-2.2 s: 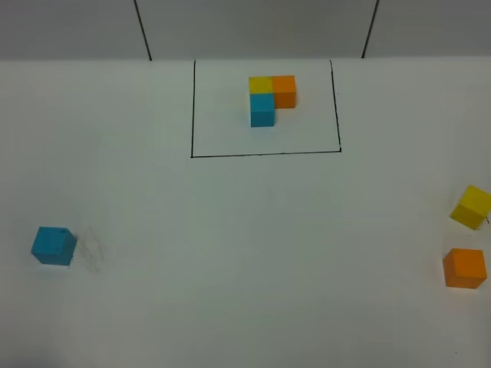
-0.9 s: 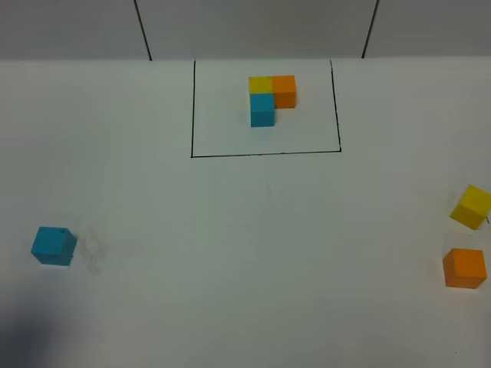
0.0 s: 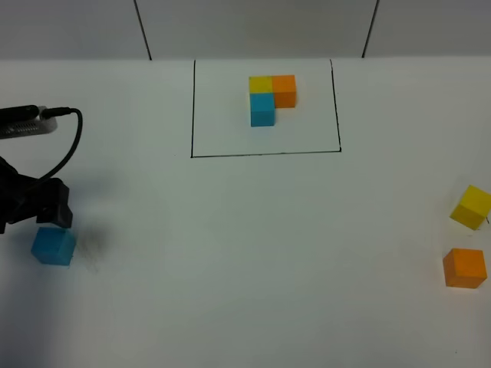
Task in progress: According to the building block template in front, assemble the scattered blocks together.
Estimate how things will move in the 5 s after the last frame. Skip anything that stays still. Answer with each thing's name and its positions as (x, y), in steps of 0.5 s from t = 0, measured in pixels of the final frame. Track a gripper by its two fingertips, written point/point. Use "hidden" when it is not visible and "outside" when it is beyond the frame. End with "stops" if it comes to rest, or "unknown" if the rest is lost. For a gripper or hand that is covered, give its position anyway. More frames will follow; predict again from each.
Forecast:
blue cube: (54, 246) (54, 246) (70, 230) (242, 221) hidden hidden (266, 260) stops
left gripper: (1, 232)/(66, 226) (20, 251)/(81, 245) (48, 226)/(86, 232) (238, 237)/(245, 209) (265, 270)/(269, 244) (270, 268)/(275, 229) (243, 230)/(252, 187) (118, 88)/(143, 63) outside outside outside

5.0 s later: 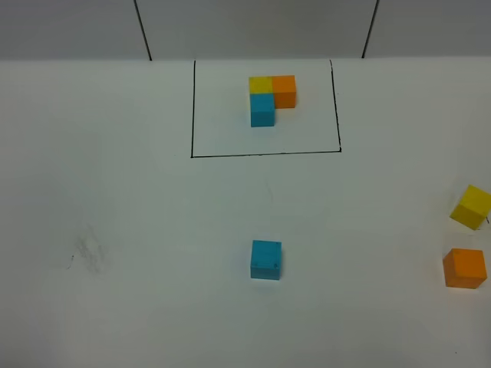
right gripper: outside outside outside outside outside outside (447, 136)/(489, 153) (447, 151)/(489, 170) (448, 170)/(489, 192) (444, 189)/(489, 212) (447, 200)/(489, 215)

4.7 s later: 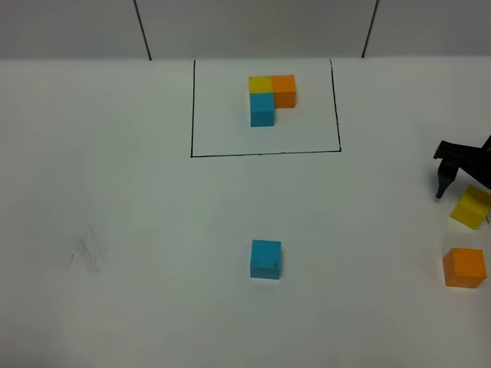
yellow cube: (472, 207) (473, 206) (416, 146) (344, 170) (287, 190) (280, 200) (272, 211) (268, 220) (267, 229) (266, 235) (268, 236)
right gripper: (438, 198)/(489, 220) (454, 201)/(489, 210) (397, 147)/(438, 145) (325, 170)/(364, 168) (269, 190)/(306, 189) (262, 200)/(298, 200) (254, 209)/(290, 210) (251, 219)/(287, 221) (250, 228)/(285, 231) (249, 234)/(285, 237) (250, 236)/(285, 238)

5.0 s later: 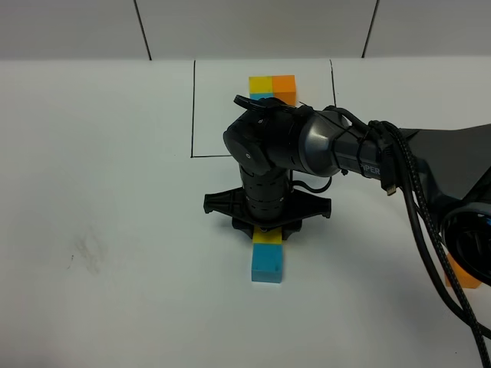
orange cube: (465, 268) (465, 268) (465, 268) (465, 268) (465, 268) (465, 268) (465, 268) (465, 268) (465, 268) (459, 258) (410, 248)
right gripper: (250, 236)/(285, 238) (221, 221)/(292, 221) (310, 110)/(371, 87) outside outside (474, 253)/(489, 253) (457, 256)/(489, 256) (438, 263)/(489, 262) (431, 271)/(489, 269) (442, 264)/(476, 253) (399, 257)/(422, 241)

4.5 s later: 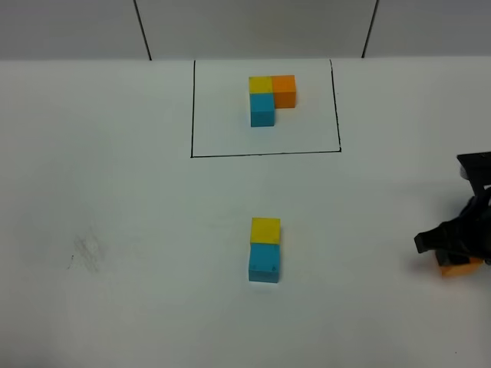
orange cube: (459, 258) (408, 248) (358, 237) (307, 227) (298, 231) (292, 236) stops
right gripper: (443, 264)/(476, 252) (397, 257)/(420, 240) (351, 250)/(365, 228) (306, 243)/(309, 216) (295, 246)/(299, 219) (291, 252)/(294, 224) (289, 254)/(293, 225) (304, 249)/(308, 202) outside outside outside

